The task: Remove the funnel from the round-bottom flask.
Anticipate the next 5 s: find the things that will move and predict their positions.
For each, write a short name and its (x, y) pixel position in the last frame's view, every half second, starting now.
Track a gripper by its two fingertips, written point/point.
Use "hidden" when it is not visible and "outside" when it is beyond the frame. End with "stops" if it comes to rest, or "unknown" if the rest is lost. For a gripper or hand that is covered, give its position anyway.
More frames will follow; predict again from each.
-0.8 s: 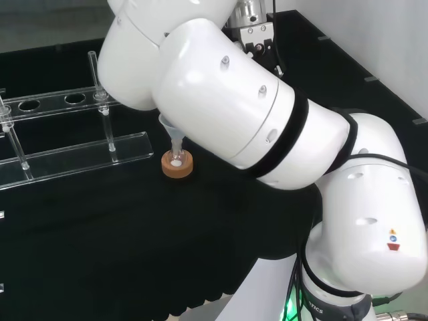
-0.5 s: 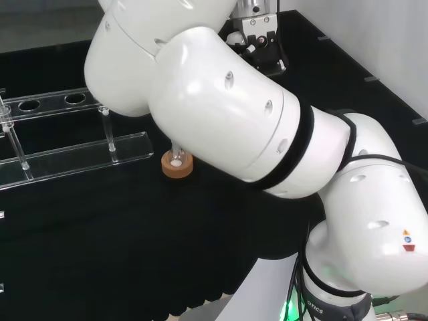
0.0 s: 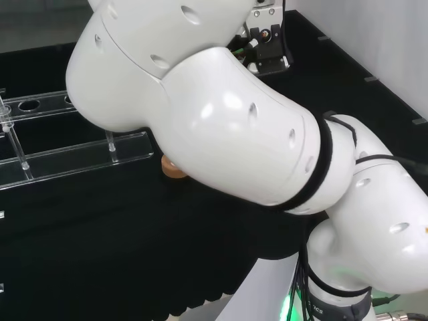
translucent plastic funnel: hidden hidden (175, 127) (177, 127) (178, 127) (179, 127) (179, 127) (180, 127) (180, 128) (181, 128) (183, 123)
robot gripper: (269, 93)/(245, 90) (261, 96)/(239, 92) (239, 106)/(218, 97) (223, 114)/(200, 104) (207, 122)/(182, 112) (196, 128)/(170, 118) (194, 130)/(167, 123) (191, 132)/(167, 126) (188, 133)/(167, 130) (187, 132)/(171, 134) (190, 126)/(173, 129)

